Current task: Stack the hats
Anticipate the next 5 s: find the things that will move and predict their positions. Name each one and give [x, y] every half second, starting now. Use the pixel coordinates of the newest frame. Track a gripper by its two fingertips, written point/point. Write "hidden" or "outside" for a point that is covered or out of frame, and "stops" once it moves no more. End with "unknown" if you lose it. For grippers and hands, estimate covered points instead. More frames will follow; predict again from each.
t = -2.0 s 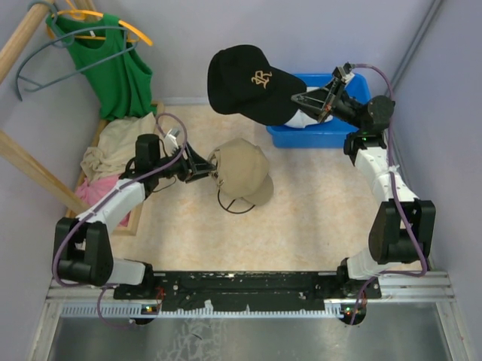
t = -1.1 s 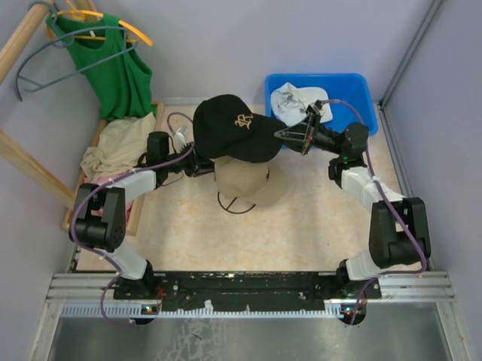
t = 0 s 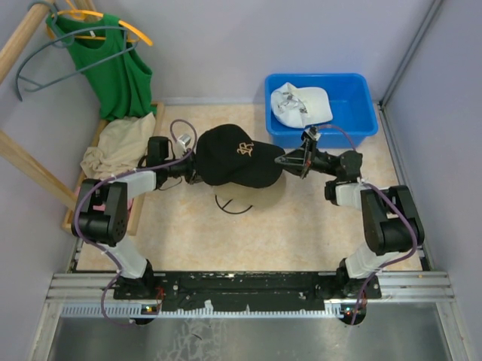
black cap with gold logo: [238, 156] [245, 162] [245, 168] [249, 172] stops
robot's left gripper: [218, 175]/[218, 175] [217, 178]/[217, 178] [214, 177]/[214, 177] [213, 176]/[213, 176] [213, 176]/[213, 176] [212, 178]/[212, 178] [200, 170]/[200, 167] [206, 171]/[207, 165] [217, 173]/[219, 168] [222, 172]/[222, 171] [221, 180]/[221, 180]
robot's right gripper: [274, 161]/[274, 161] [280, 171]/[280, 171] [279, 172]/[279, 172] [285, 181]/[285, 181] [285, 184]/[286, 185] [286, 181]/[287, 182] stops

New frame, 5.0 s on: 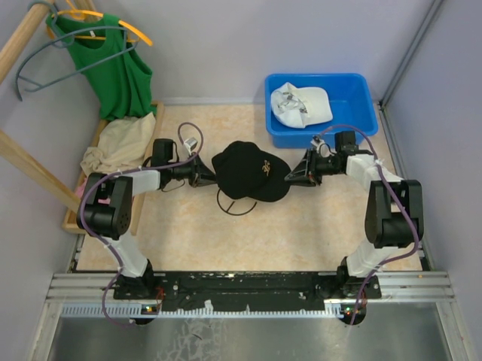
white cap with black logo: [300, 105] [300, 105] [300, 105] [300, 105] [300, 105] [300, 105] [300, 105] [300, 105] [303, 104] [299, 94] [296, 87]
robot's left gripper: [221, 180]/[221, 180] [220, 179]/[220, 178] [213, 172]/[215, 168] [209, 172]/[212, 165] [202, 169]/[207, 161] [198, 155]/[204, 147] [196, 154]/[203, 146] [193, 149]/[200, 141] [187, 128]/[195, 121] [213, 106]/[223, 109] [232, 101]/[239, 106]
robot's right gripper: [287, 180]/[289, 183] [292, 177]/[300, 183] [297, 168]/[307, 174] [301, 123]/[317, 131] [298, 103]/[317, 113] [290, 107]/[307, 117] [277, 113]/[294, 123] [288, 116]/[291, 117] [298, 104]/[298, 104] [304, 61]/[305, 62] [303, 50]/[303, 50]

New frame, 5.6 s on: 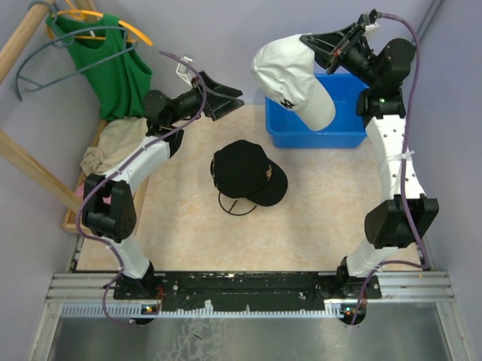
white cap with black logo: [292, 80] [289, 82] [284, 88] [280, 99] [273, 96] [266, 78] [264, 65] [268, 64] [267, 61] [265, 61] [265, 67]
robot's left gripper: [242, 93]/[243, 100] [251, 90]/[251, 98] [258, 88]/[258, 96] [263, 92]/[263, 92] [253, 94]/[253, 94] [242, 76]/[242, 76] [241, 65]/[241, 65] [244, 63]/[244, 63] [241, 60]/[241, 60] [240, 61]/[240, 61] [238, 68]/[236, 64]
robot's right gripper: [300, 38]/[300, 39] [297, 38]/[296, 38] [289, 47]/[289, 47] [281, 60]/[281, 60] [303, 70]/[305, 76] [305, 113]/[315, 111] [304, 110]/[312, 103] [301, 107]/[304, 99] [293, 101]/[294, 96] [296, 94]/[296, 91] [294, 87]/[294, 87]

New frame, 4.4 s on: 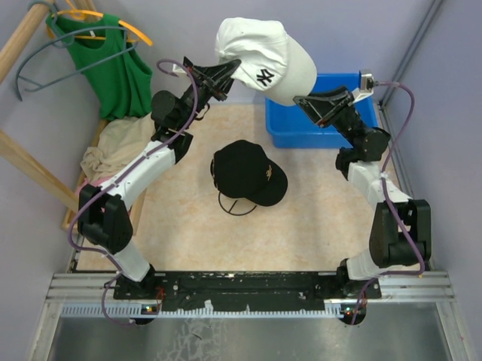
white cap with black logo: [265, 60] [267, 64] [260, 75] [252, 86] [243, 92] [240, 93] [233, 103] [224, 131] [213, 135] [217, 138] [232, 154]
robot's left gripper: [240, 60]/[240, 60] [240, 64]/[240, 64] [210, 88]/[207, 80] [203, 143]/[206, 136] [202, 165]/[206, 159] [206, 170]/[210, 165] [214, 171]/[215, 170] [218, 173]/[218, 172] stops
robot's right gripper: [295, 96]/[295, 93] [295, 90]/[295, 90] [293, 70]/[293, 70] [289, 88]/[288, 88] [279, 91]/[279, 91] [276, 92]/[276, 92] [269, 100]/[268, 100] [257, 124]/[257, 125] [245, 131]/[245, 132] [245, 135]/[245, 136] [267, 149]/[267, 149]

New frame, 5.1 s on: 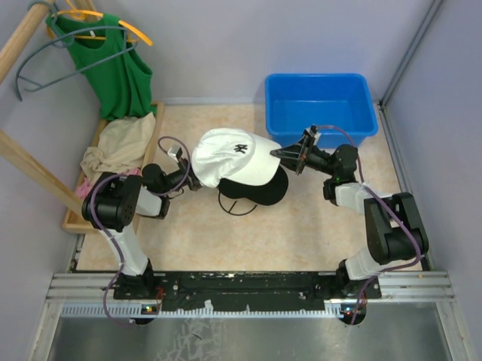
white cap with black logo: [235, 157] [245, 167] [252, 173] [253, 175] [255, 177] [255, 175] [252, 173] stops
robot's left gripper: [218, 173]/[218, 173] [218, 175]/[218, 175] [219, 180]/[219, 180] [219, 181]/[219, 181] [219, 181]/[219, 181] [219, 181]/[219, 181] [218, 183]/[218, 183] [218, 185]/[218, 185] [217, 182]/[216, 180] [211, 183]/[210, 180] [203, 183]/[201, 179]
robot's right gripper: [270, 153]/[270, 154] [282, 168]/[282, 168] [289, 177]/[289, 177] [292, 182]/[292, 182] [294, 185]/[294, 185] [295, 182]/[295, 182] [296, 177]/[299, 186] [297, 172]/[301, 183] [297, 168]/[301, 179] stops

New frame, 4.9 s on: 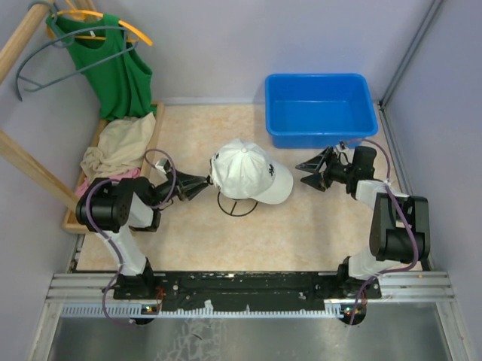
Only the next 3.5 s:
robot's left gripper: [207, 183]/[205, 178] [194, 172]/[194, 169] [171, 164]/[185, 159] [152, 176]/[173, 174] [156, 184]/[177, 186] [156, 168]/[177, 173] stops
robot's right gripper: [297, 167]/[301, 178] [299, 166]/[304, 177] [311, 154]/[326, 164] [318, 164]/[339, 174] [324, 162]/[347, 170] [324, 183]/[348, 185] [321, 173]/[346, 174] [322, 172]/[347, 173]

